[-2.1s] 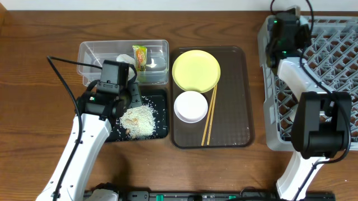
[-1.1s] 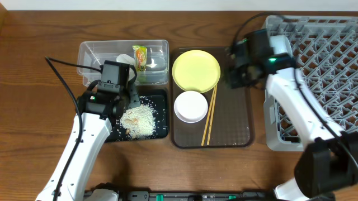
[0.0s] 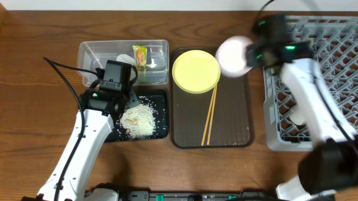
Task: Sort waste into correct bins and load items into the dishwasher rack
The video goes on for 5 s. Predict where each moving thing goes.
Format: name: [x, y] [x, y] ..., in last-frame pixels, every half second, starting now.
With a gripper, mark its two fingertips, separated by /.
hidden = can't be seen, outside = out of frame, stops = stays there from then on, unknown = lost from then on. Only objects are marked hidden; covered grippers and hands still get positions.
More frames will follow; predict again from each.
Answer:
pale pink bowl: [235, 56] [313, 11] [343, 20] [343, 39] [333, 40] [323, 42] [319, 44] [316, 46] [315, 47] [316, 47] hidden
yellow plate: [196, 71] [196, 71] [196, 71] [196, 71] [196, 71] [196, 71] [196, 71] [196, 71] [199, 69] [207, 61] [257, 48]
robot's right gripper: [255, 53]/[255, 53] [348, 14]/[348, 14] [355, 31]/[355, 31] [351, 39]/[351, 39] [343, 37]/[343, 37] [330, 43]/[334, 43] [302, 52]/[321, 51] [238, 51]/[252, 50] [213, 76]/[223, 76] [219, 66]/[219, 66] [287, 38]/[287, 38]

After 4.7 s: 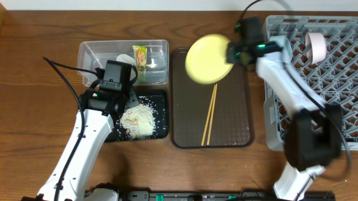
yellow plate: [210, 59] [288, 41] [308, 59] [314, 69] [310, 73] [305, 77] stops
robot's right gripper: [235, 52]/[235, 52] [322, 38]/[322, 38] [357, 45]/[357, 45] [343, 57]/[343, 57] [307, 59]/[320, 58] [254, 66]/[268, 65] [210, 110]/[221, 109] [208, 118]/[218, 116] [209, 110]/[221, 108] [211, 113]/[223, 111] [212, 119]/[224, 118]

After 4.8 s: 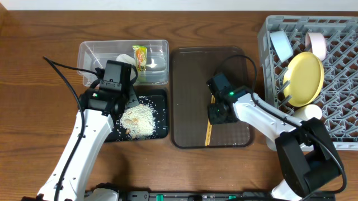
wooden chopstick: [213, 114] [213, 114] [220, 114] [244, 87] [274, 90] hidden hidden [278, 100] [278, 100] hidden [278, 100]
wooden chopstick: [210, 115] [209, 115] [210, 115] [210, 115] [210, 115] [210, 115] [210, 115] [211, 114] [232, 98] [265, 83] [277, 98]
robot's right gripper: [212, 119]/[224, 117] [212, 118]/[222, 118] [220, 121]/[220, 121] [243, 93]/[243, 93] [280, 91]/[280, 91] [272, 79]/[281, 79] [218, 94]/[228, 92] [209, 116]/[214, 115] [225, 99]/[225, 99] [279, 80]/[279, 80] [278, 82]/[288, 84]

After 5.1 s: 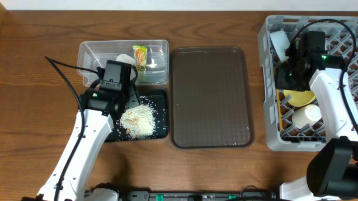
robot's left gripper: [111, 100]/[132, 95] [110, 99]/[135, 97] [104, 116]/[131, 115] [96, 125]/[127, 124] [96, 126]/[127, 125] [97, 126]/[127, 125] [97, 126]/[127, 125] [97, 126]/[127, 125] [97, 126]/[127, 125] [95, 127]/[124, 125] [99, 112]/[127, 111]
robot's right gripper: [277, 81]/[287, 83] [272, 69]/[284, 70] [276, 88]/[295, 91] [274, 121]/[305, 125] [272, 133]/[303, 137] [268, 113]/[300, 111] [260, 115]/[290, 113] stops

